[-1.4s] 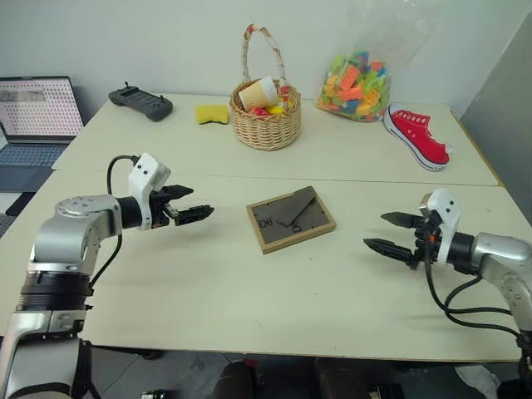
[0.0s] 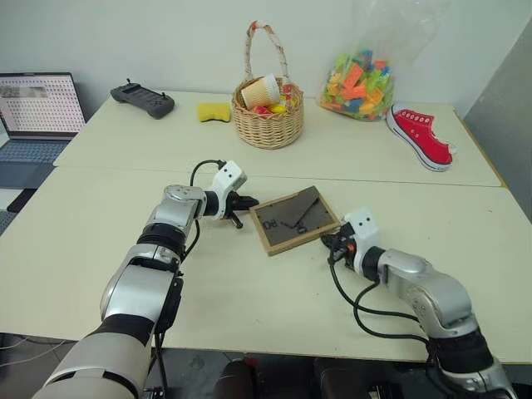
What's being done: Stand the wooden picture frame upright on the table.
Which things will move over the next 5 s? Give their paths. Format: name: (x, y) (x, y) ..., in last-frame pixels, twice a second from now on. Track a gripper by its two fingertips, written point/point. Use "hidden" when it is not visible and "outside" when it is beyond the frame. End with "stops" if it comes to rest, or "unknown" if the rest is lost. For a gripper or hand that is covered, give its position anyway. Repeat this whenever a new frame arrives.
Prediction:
wooden picture frame: (294, 219) (291, 227) (282, 238) (280, 240) (269, 244) (263, 247) (258, 217) (261, 198) (264, 207) (269, 217) (286, 209)
left gripper: (259, 202)/(254, 202) (266, 241)/(261, 239) (240, 269)/(234, 267) (244, 271)/(238, 272) (269, 265)/(262, 268) (276, 266)/(270, 268) (265, 244)/(259, 248) (260, 229)/(254, 229) (260, 237)/(254, 236) (264, 248)/(258, 246) (282, 240)/(275, 244)
right gripper: (320, 238)/(325, 235) (316, 227)/(321, 225) (314, 234)/(319, 232) (310, 230)/(315, 228) (295, 232)/(300, 230) (293, 236)/(298, 234) (314, 225)/(317, 222) (282, 201)/(292, 179) (279, 211)/(288, 183) (303, 224)/(310, 195) (329, 169)/(322, 201)

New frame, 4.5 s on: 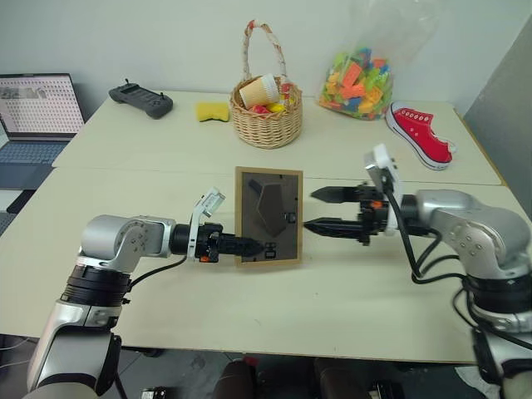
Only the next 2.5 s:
wooden picture frame: (269, 217) (286, 209) (291, 219) (284, 212) (277, 204) (271, 198)
left gripper: (264, 248)/(258, 246) (282, 240)/(275, 244) (286, 251)/(279, 254) (267, 240)/(253, 236) (248, 228)/(226, 217) (234, 222)/(205, 206)
right gripper: (303, 224)/(310, 195) (329, 169)/(322, 201) (301, 191)/(304, 212) (291, 200)/(296, 212) (282, 210)/(287, 213) (274, 216)/(279, 212)

